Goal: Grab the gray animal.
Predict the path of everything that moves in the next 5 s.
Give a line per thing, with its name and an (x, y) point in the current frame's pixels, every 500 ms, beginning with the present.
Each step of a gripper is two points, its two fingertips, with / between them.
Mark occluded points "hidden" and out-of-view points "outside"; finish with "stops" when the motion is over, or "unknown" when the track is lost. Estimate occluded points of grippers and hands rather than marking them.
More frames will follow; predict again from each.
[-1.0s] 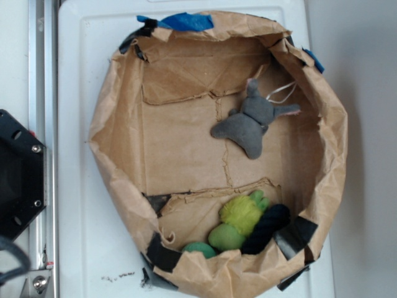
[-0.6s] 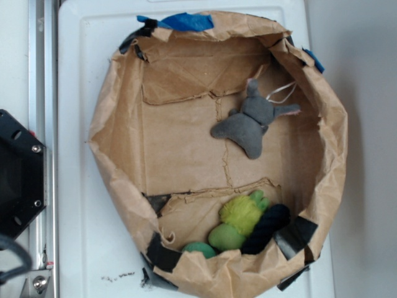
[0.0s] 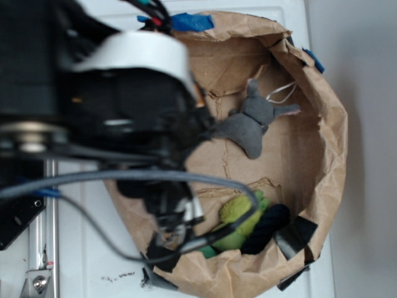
robot's right gripper: (163, 138)/(183, 214) (213, 123)/(236, 182) (162, 109)/(179, 160) (178, 106)/(194, 156) (177, 106)/(193, 157) (126, 111)/(142, 169) (144, 112)/(164, 174) (133, 114)/(153, 182) (146, 123)/(166, 188) (176, 129)/(198, 189) (217, 130)/(241, 186)

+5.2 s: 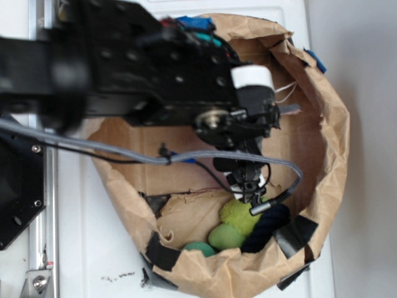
gray plush animal: (251, 120) (268, 122) (272, 120) (276, 117) (278, 118) (279, 118) (281, 118) (280, 116) (263, 115) (224, 112) (185, 110)
robot's right gripper: (228, 135)/(251, 189) (256, 143)/(273, 194) (262, 126)/(284, 175) (243, 117)/(270, 165) (249, 105)/(286, 146) (258, 113)/(297, 150) (268, 112)/(302, 150) (270, 117)/(296, 148) (261, 118)/(283, 148) (190, 118)/(204, 156) (172, 110)/(184, 150)

